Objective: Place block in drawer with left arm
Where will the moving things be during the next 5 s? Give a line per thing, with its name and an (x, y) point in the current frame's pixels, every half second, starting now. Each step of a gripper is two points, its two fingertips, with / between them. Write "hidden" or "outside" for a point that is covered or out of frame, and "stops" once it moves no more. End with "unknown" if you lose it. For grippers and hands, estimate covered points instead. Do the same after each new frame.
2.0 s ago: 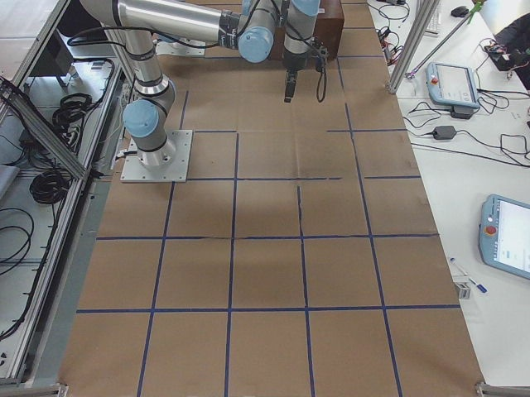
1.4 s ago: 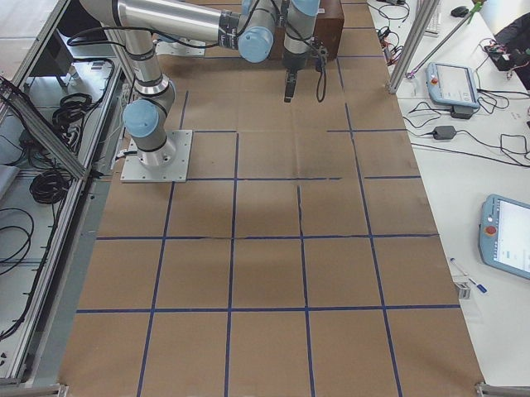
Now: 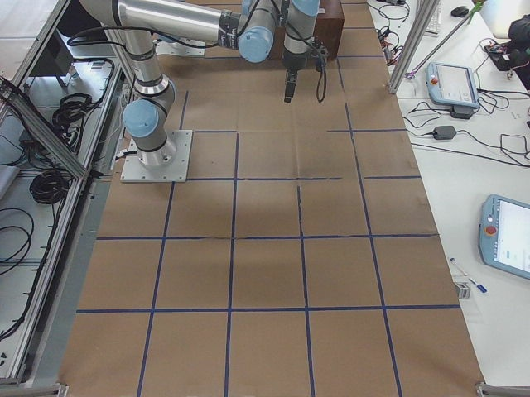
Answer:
robot's left gripper: outside/(285, 3) outside outside outside outside outside outside outside/(300, 0) outside outside outside

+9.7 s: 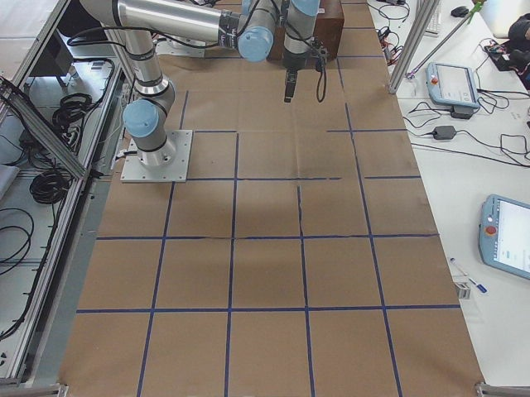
robot's left gripper: outside outside outside outside outside outside outside/(292, 0) outside outside outside outside

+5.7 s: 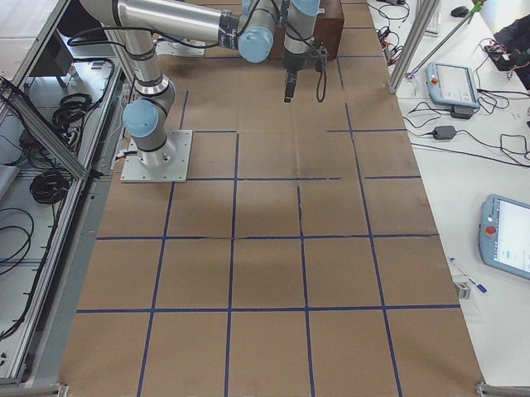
robot's left gripper: outside outside/(283, 2) outside/(282, 2) outside outside outside/(276, 0) outside/(277, 2) outside/(278, 5) stops

